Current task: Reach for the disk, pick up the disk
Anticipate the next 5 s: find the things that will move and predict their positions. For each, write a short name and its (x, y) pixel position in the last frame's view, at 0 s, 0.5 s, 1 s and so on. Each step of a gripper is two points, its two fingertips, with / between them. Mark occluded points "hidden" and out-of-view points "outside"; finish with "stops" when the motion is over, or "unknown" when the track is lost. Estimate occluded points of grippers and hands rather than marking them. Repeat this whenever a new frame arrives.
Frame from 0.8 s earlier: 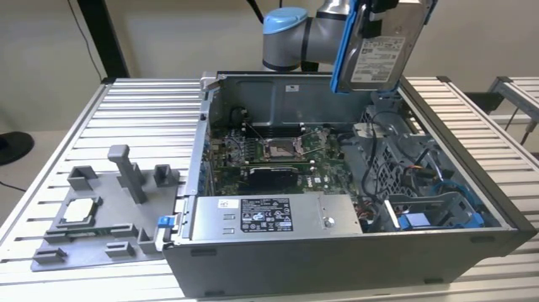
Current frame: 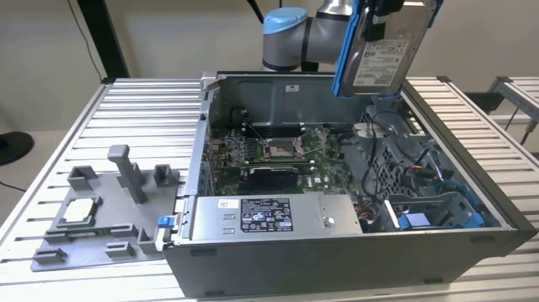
hard drive in blue caddy: (385, 44) (387, 47) (389, 49) (391, 51) (393, 53) (395, 55) (397, 57) (398, 59) (401, 62) (405, 64) (412, 67)
black gripper: (373, 39)/(372, 31) (375, 41)/(374, 33) (377, 43)/(376, 35) (379, 45)/(378, 37) (380, 47)/(379, 39) (382, 49)/(381, 41) (384, 51)/(383, 43) (386, 53)/(385, 45) (388, 56)/(387, 48) (392, 59)/(391, 51) (400, 62)/(398, 53)

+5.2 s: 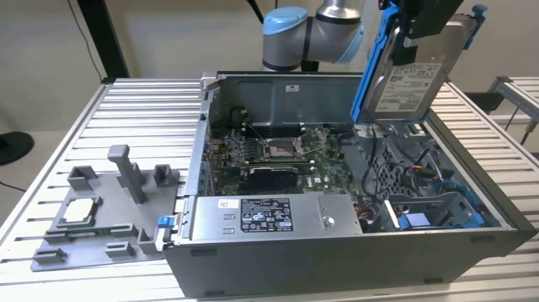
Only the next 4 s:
hard drive in blue caddy: (414, 68) (425, 71) (433, 75) (441, 79) (448, 84) (455, 90) (461, 96) (467, 103) (473, 109)
black gripper: (403, 63)/(401, 55) (414, 67)/(411, 58) (423, 71)/(419, 62) (431, 76)/(427, 66) (439, 81)/(434, 71) (446, 87)/(440, 77) (452, 94)/(447, 83) (459, 101)/(453, 89) (466, 107)/(459, 96)

